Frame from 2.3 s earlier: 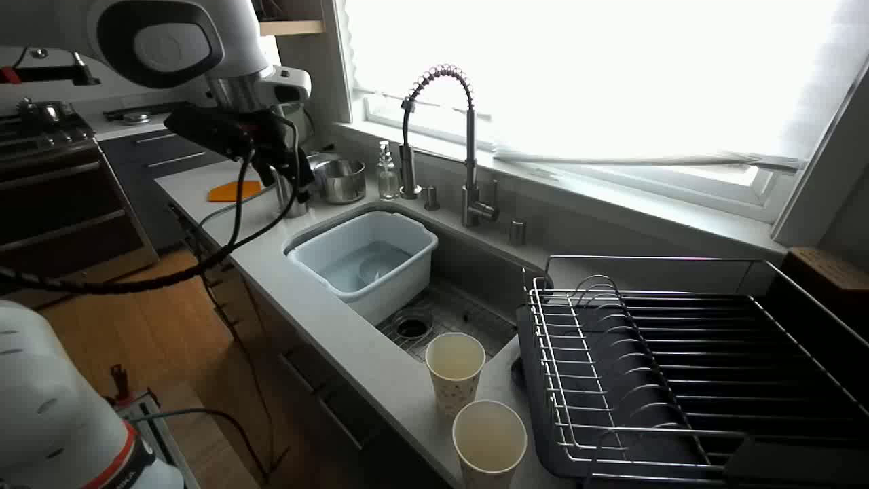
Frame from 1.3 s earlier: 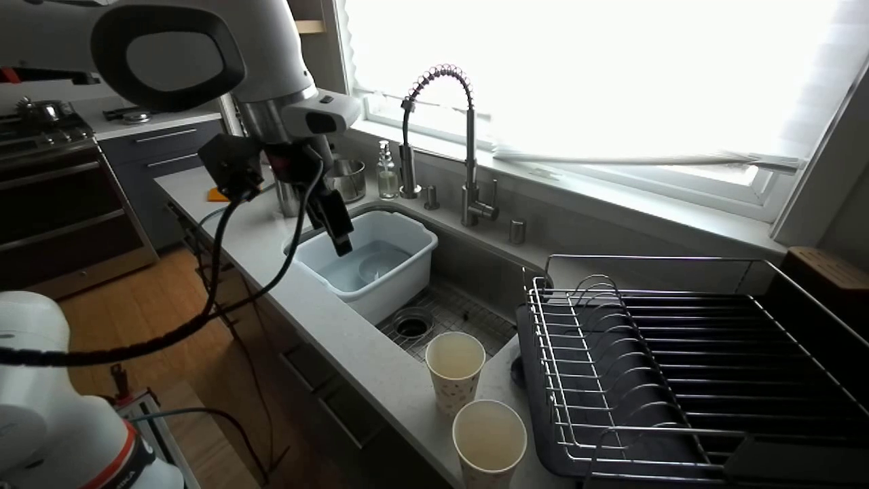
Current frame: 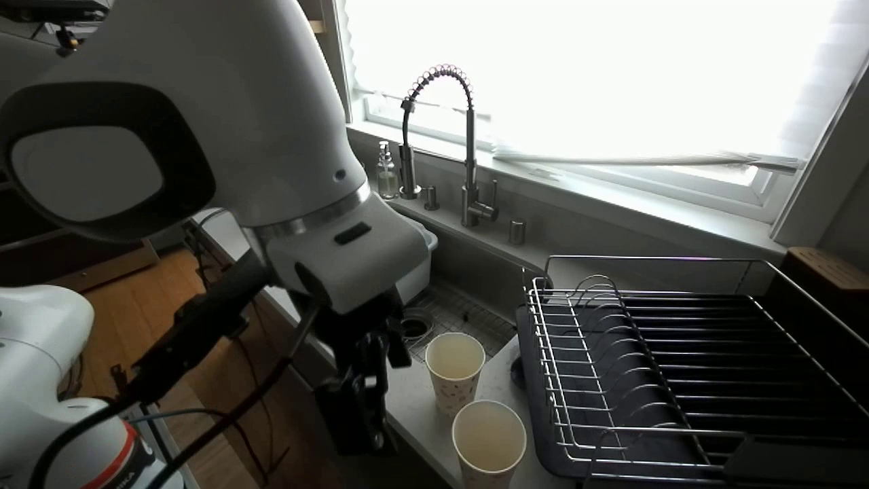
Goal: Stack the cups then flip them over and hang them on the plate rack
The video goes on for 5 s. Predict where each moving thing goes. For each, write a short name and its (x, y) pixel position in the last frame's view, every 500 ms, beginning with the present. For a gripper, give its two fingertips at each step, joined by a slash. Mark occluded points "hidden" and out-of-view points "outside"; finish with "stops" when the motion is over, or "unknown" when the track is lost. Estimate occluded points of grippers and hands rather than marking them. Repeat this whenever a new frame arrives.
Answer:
speckled paper cup: (489, 451) (489, 451) (489, 451) hidden hidden hidden hidden (485, 380) (455, 315) (443, 321) (446, 334)
gripper: (388, 444)/(401, 367) outside/(415, 474) outside/(457, 487) outside/(474, 457) outside/(482, 452) outside/(486, 478) (497, 470)/(498, 466) (476, 378)/(477, 375) (451, 320)/(451, 317) (442, 327)/(442, 324) (443, 338)/(443, 336)

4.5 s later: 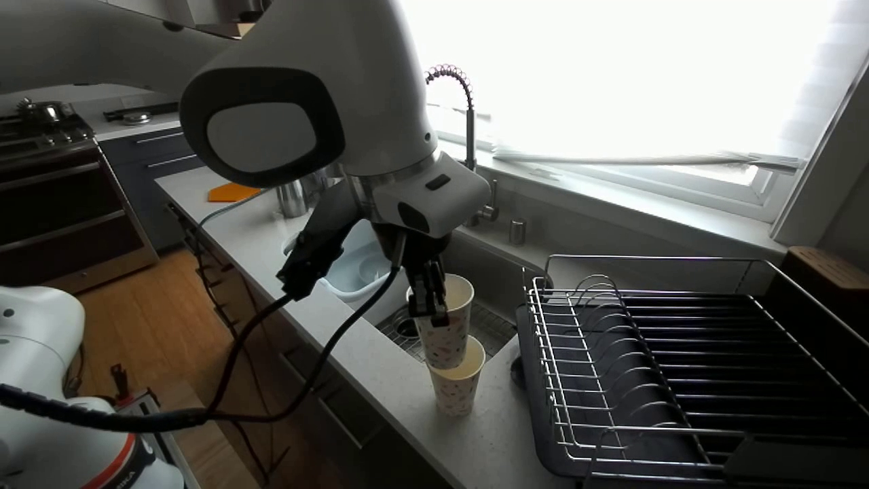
speckled paper cup: (443, 321) (446, 331) (449, 370) (449, 375) (449, 375) (448, 379) (458, 393) (475, 411) (486, 423) stops
speckled paper cup: (455, 372) (455, 374) (450, 380) (449, 380) (449, 380) (448, 384) (459, 399) (477, 418) (489, 430) stops
gripper: (441, 327)/(441, 324) (444, 336)/(444, 334) (441, 373)/(442, 358) (442, 403)/(445, 354) (438, 435)/(444, 373) (438, 445)/(442, 406) (451, 425)/(451, 421) (480, 418)/(479, 415) (489, 432)/(488, 429) (492, 433)/(491, 429) (485, 461)/(476, 427)

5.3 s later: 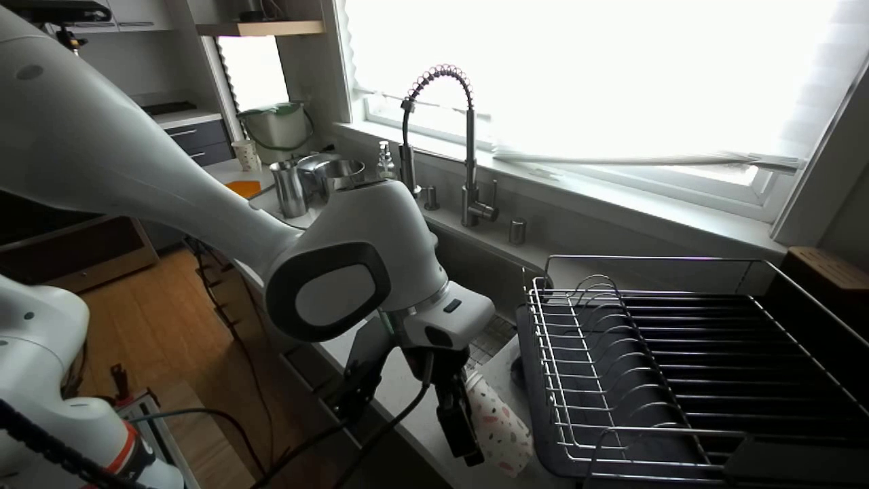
gripper: (478, 459)/(468, 409) (454, 458)/(453, 404) (433, 444)/(441, 389) (446, 418)/(459, 361) (468, 442)/(484, 375) (474, 445)/(492, 379) (475, 462)/(497, 398) (483, 482)/(506, 418) (488, 481)/(512, 421) (490, 479)/(514, 422) (497, 469)/(514, 429)

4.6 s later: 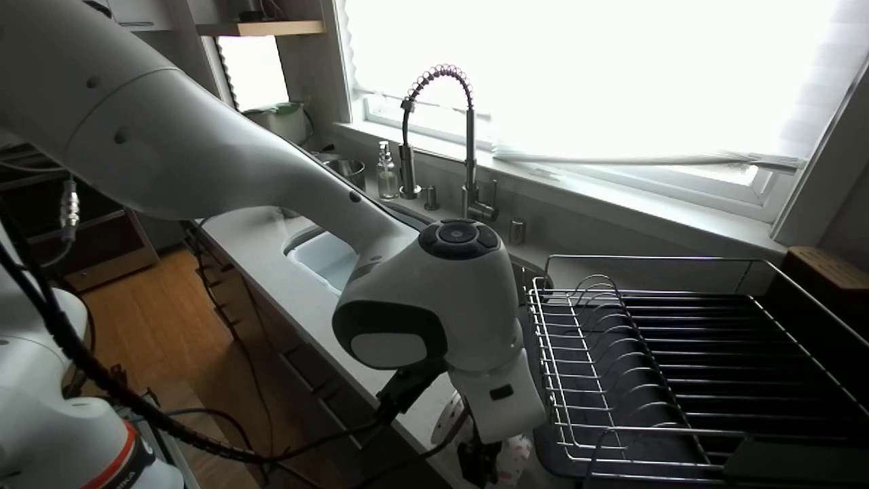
speckled paper cup: (483, 436) (486, 430) (485, 412) (484, 394) (523, 388) (564, 387) (577, 386) (587, 385) (565, 397) (544, 409) (531, 416)
speckled paper cup: (489, 440) (491, 434) (490, 416) (490, 396) (529, 389) (571, 386) (583, 384) (593, 382) (569, 394) (544, 405) (530, 412)
gripper: (490, 478)/(514, 422) (495, 467)/(513, 428) (476, 446)/(497, 409) (497, 433)/(516, 387) (554, 405)/(567, 348) (593, 417)/(594, 360) (606, 414)/(604, 357) (612, 402)/(609, 350) (611, 415)/(606, 365) (602, 425)/(596, 365) (594, 430)/(592, 356)

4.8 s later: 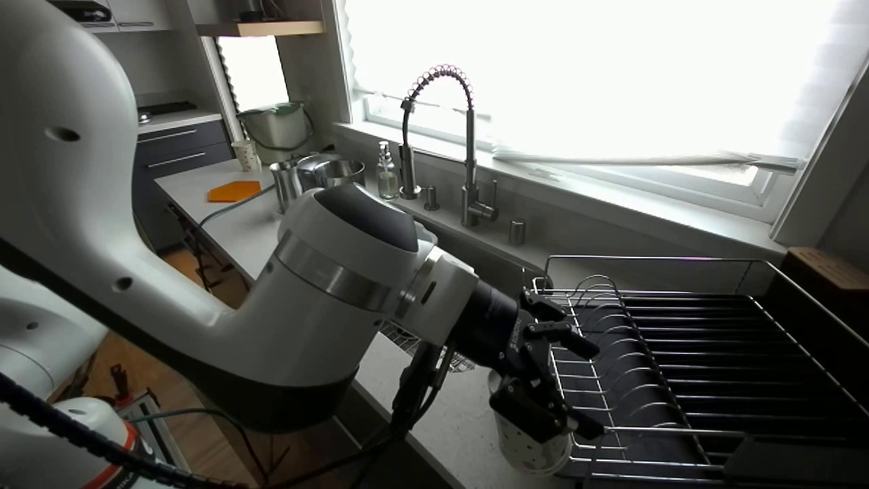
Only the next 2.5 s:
gripper: (597, 427)/(592, 356) (576, 456)/(583, 375) (554, 425)/(567, 353) (549, 373)/(563, 306) (534, 358)/(560, 288) (495, 354)/(517, 287)

